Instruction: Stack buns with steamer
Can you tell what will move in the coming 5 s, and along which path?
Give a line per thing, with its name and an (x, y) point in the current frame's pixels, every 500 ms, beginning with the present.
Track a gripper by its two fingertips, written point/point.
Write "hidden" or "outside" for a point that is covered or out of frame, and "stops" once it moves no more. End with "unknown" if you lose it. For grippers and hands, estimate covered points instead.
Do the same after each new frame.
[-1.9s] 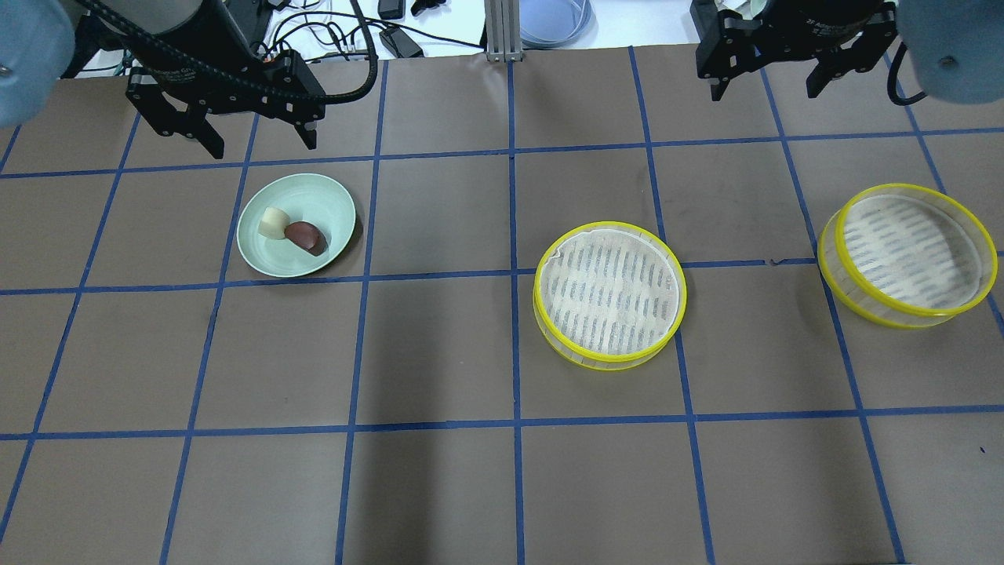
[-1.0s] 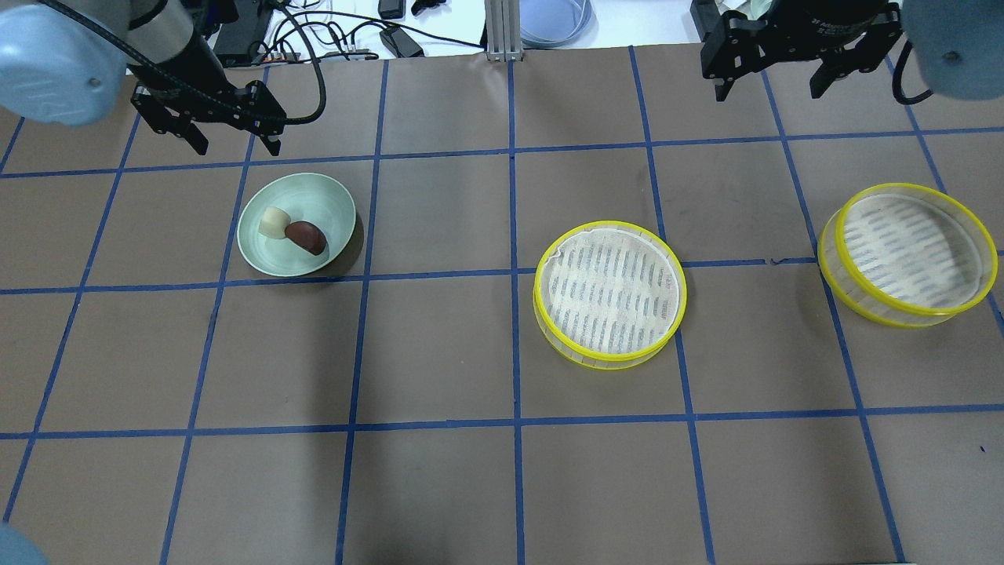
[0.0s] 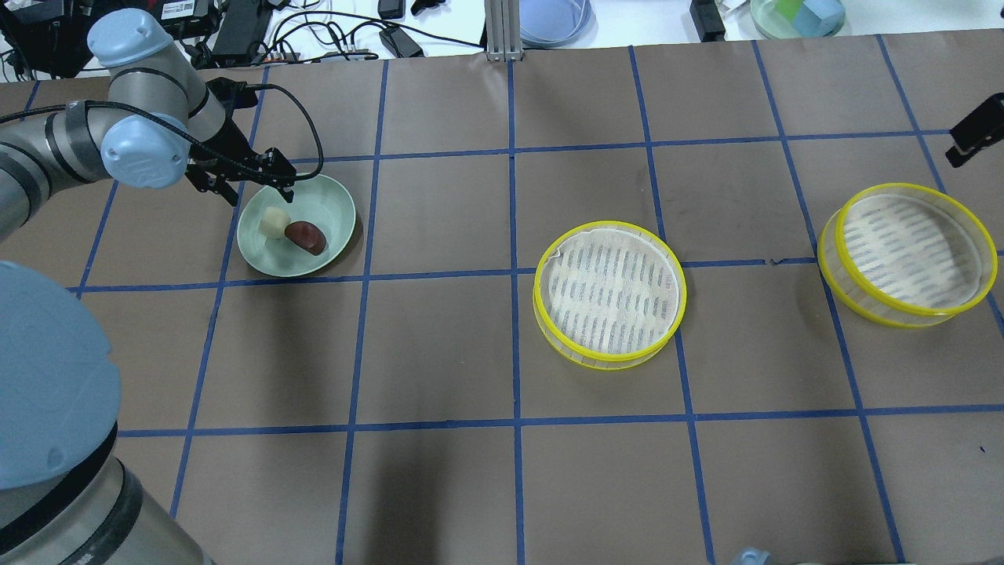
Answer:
white bun: (274, 223) (275, 223) (277, 222) (298, 201) (423, 200) (566, 259) (651, 296) (651, 311) hidden hidden hidden
yellow-rimmed steamer tray: (907, 254) (907, 254) (907, 254) (907, 254) (906, 241) (903, 221) (856, 207) (772, 206) (671, 235) (625, 258) (613, 270)
robot's left gripper: (238, 202)/(288, 198) (256, 224)/(299, 219) (273, 224)/(283, 223) (296, 202)/(299, 202) (432, 200)/(435, 200) (560, 259)/(563, 258) (571, 283)/(604, 277) (496, 241)/(561, 233) (353, 195)/(419, 194) (263, 192)/(322, 194) (259, 191)/(312, 195)
robot's right gripper: (954, 159)/outside (1001, 210)/outside (970, 228)/outside (967, 229)/(989, 224) (975, 221)/(980, 220) (973, 197)/(978, 195) (935, 179)/(940, 178) (849, 180)/(855, 179) (745, 218)/(751, 218) (691, 241)/(697, 240) (686, 244)/(691, 243)

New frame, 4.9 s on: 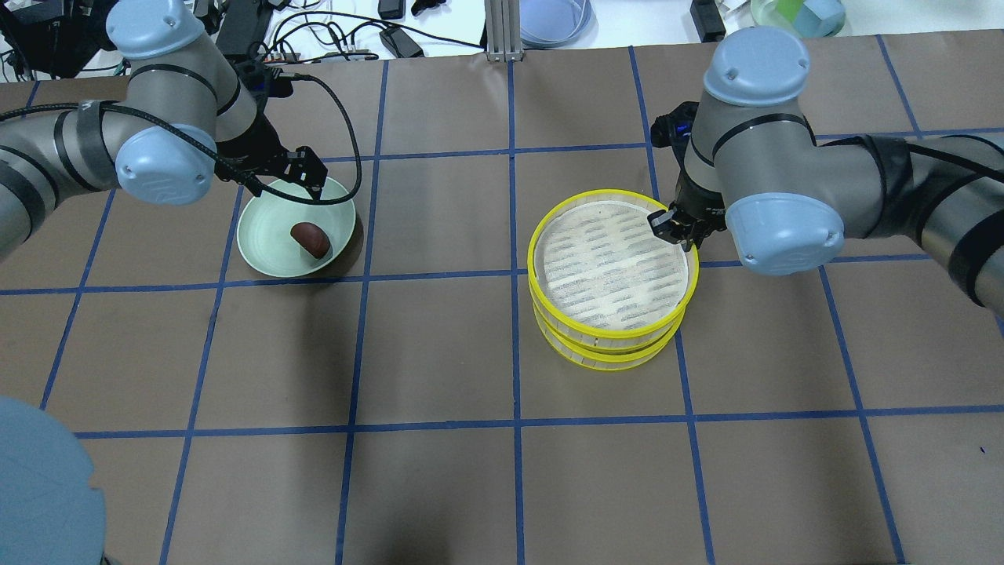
brown bun: (311, 239) (311, 239) (311, 239) (311, 239) (308, 239) (304, 238) (299, 207) (358, 201) (467, 224) (552, 256) (561, 265)
robot's left gripper: (263, 192)/(317, 195) (264, 196)/(315, 198) (272, 208)/(322, 207) (279, 227)/(328, 221) (290, 238)/(326, 233) (302, 233)/(311, 232) (294, 197)/(301, 197) (352, 191)/(360, 190) (461, 213)/(469, 213) (550, 245)/(559, 245) (572, 264)/(588, 263)
robot's right gripper: (686, 244)/(691, 243) (686, 242)/(691, 241) (693, 247)/(698, 245) (690, 249)/(695, 248) (689, 254)/(694, 252) (689, 256)/(696, 254) (668, 233)/(720, 218) (685, 158)/(768, 145) (701, 120)/(798, 115) (701, 128)/(796, 125) (700, 129)/(795, 125)

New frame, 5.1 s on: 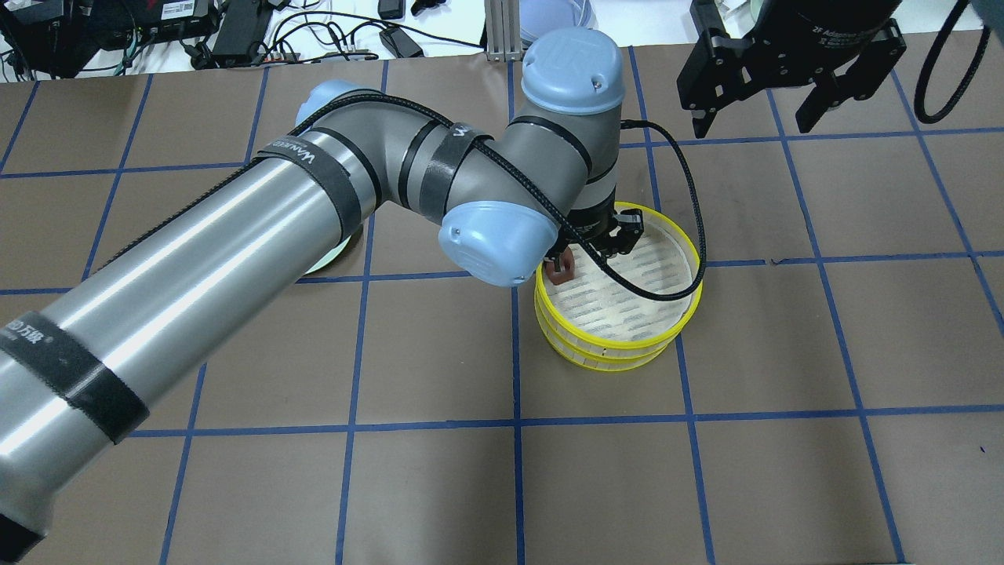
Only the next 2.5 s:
robot's left gripper: (564, 265)/(596, 263) (511, 244)/(579, 241) (361, 187)/(434, 188) (258, 154)/(343, 156) (247, 150)/(333, 153) (256, 147)/(343, 146)

